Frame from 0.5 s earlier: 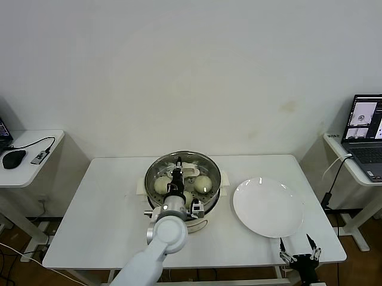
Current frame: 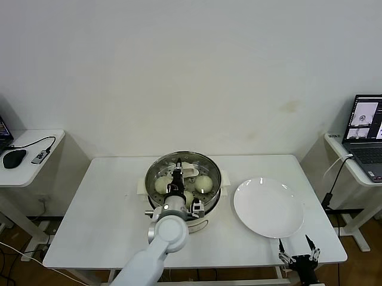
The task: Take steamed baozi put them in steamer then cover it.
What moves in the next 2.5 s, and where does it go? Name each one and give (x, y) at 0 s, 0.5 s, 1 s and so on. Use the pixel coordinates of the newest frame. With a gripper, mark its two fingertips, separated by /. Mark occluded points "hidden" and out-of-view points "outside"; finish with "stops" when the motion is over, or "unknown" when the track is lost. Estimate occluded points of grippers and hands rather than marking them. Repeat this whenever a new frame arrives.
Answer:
robot's left gripper: (181, 158)/(181, 160) (181, 156)/(182, 163) (170, 157)/(176, 174) (133, 175)/(155, 189) (108, 214)/(135, 216) (105, 229)/(131, 229)
robot's right gripper: (306, 235)/(281, 238) (304, 235)/(279, 238) (302, 236)/(277, 239) (297, 233)/(273, 237) (287, 235)/(263, 241) (285, 236)/(261, 241)

